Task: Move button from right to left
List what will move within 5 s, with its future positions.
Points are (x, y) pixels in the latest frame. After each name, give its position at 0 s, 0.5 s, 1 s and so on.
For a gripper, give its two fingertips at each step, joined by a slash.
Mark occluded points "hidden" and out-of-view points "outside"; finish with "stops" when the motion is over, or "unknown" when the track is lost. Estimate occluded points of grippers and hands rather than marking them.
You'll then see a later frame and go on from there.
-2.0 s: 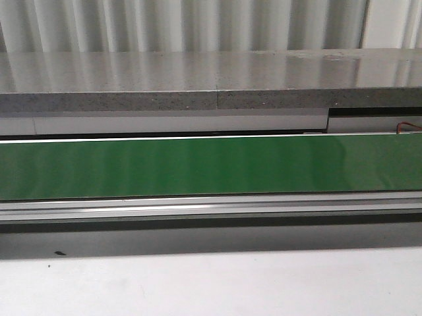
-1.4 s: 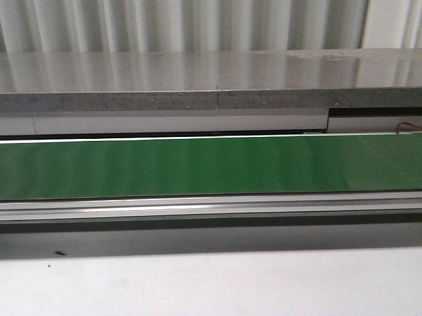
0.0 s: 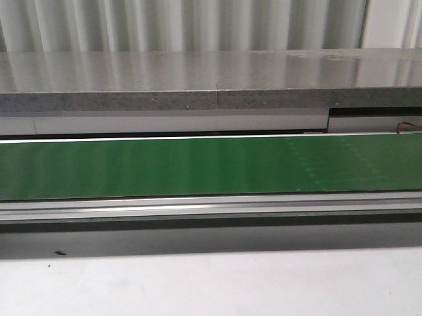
push button with yellow cap and blue base: hidden hidden hidden hidden hidden hidden hidden hidden hidden (415, 138) (391, 139)

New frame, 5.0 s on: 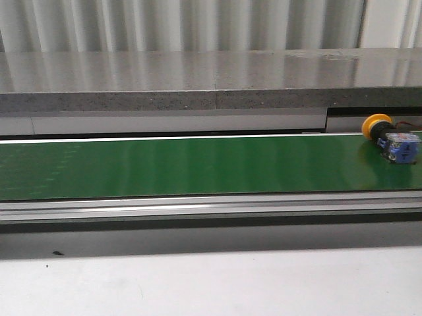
push button with yellow cap and blue base: (391, 139) (363, 140) (333, 140) (301, 141) (272, 142) (242, 143) (213, 144) (183, 144) (152, 145) (122, 146) (92, 123)
robot's left gripper: outside outside outside outside outside outside outside (67, 147)/(130, 132) (112, 157)/(171, 144) (107, 175)/(140, 172) (95, 151)/(120, 151)

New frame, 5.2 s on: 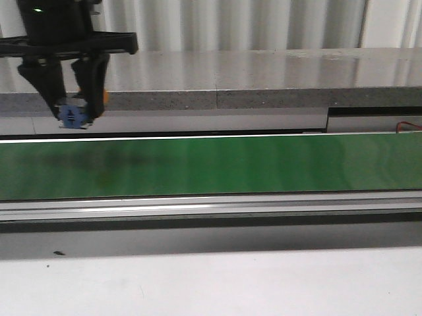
robot's left gripper: (72, 131)/(97, 131) outside outside outside outside outside outside outside outside stops

